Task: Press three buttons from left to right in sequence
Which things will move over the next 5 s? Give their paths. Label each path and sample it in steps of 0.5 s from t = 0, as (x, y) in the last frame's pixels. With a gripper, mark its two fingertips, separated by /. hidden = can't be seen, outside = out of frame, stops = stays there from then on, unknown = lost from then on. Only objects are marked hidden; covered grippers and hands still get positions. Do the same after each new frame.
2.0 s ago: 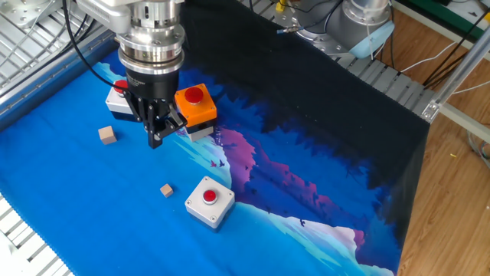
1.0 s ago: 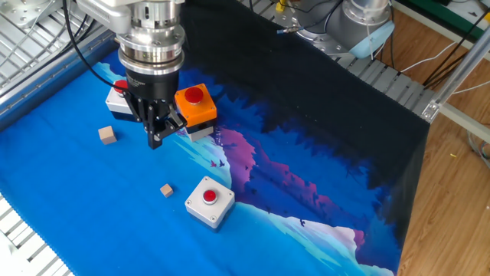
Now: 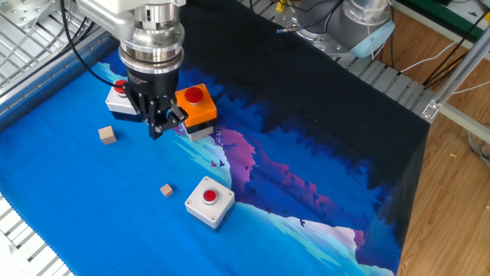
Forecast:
gripper: (155, 135)/(155, 134) (162, 121)/(162, 121) (167, 125)/(166, 125) (166, 123)/(166, 123) (167, 119)/(167, 119) (139, 116)/(138, 116) (112, 106)/(112, 106) (120, 101)/(119, 101) (116, 92)/(116, 92) (108, 81)/(107, 80) (113, 80)/(113, 79)

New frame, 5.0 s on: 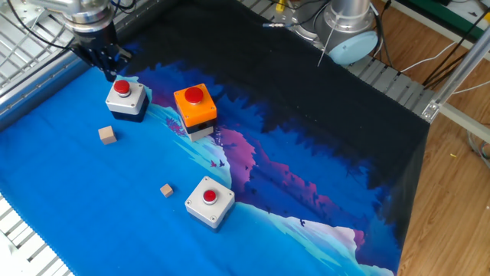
gripper: (114, 80)/(113, 79) (118, 85)/(118, 85) (119, 88)/(119, 88) (119, 87)/(119, 87) (120, 87)/(120, 87) (120, 89)/(120, 89) (120, 86)/(120, 85) (116, 81)/(116, 81) (118, 75)/(118, 75) (148, 74)/(148, 73) (169, 73)/(169, 73)

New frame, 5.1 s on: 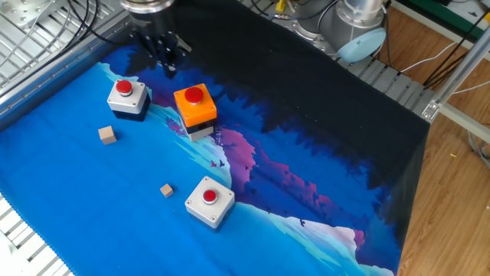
gripper: (172, 74)/(171, 74) (182, 84)/(182, 84) (187, 90)/(187, 90) (189, 94)/(189, 94) (191, 92)/(191, 92) (192, 93)/(191, 93) (190, 98)/(189, 98) (189, 100)/(188, 99) (188, 95)/(187, 95) (184, 81)/(183, 81) (181, 82)/(181, 81)

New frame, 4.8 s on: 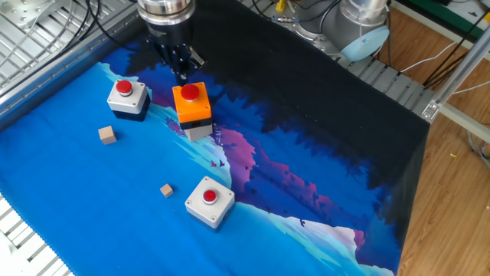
gripper: (183, 81)/(182, 81) (176, 83)/(176, 83) (162, 83)/(162, 83) (154, 76)/(153, 76) (148, 72)/(147, 72) (152, 69)/(151, 69) (170, 95)/(169, 95) (193, 137)/(193, 137) (202, 173)/(201, 173) (199, 173)/(199, 173) (198, 175)/(197, 175)

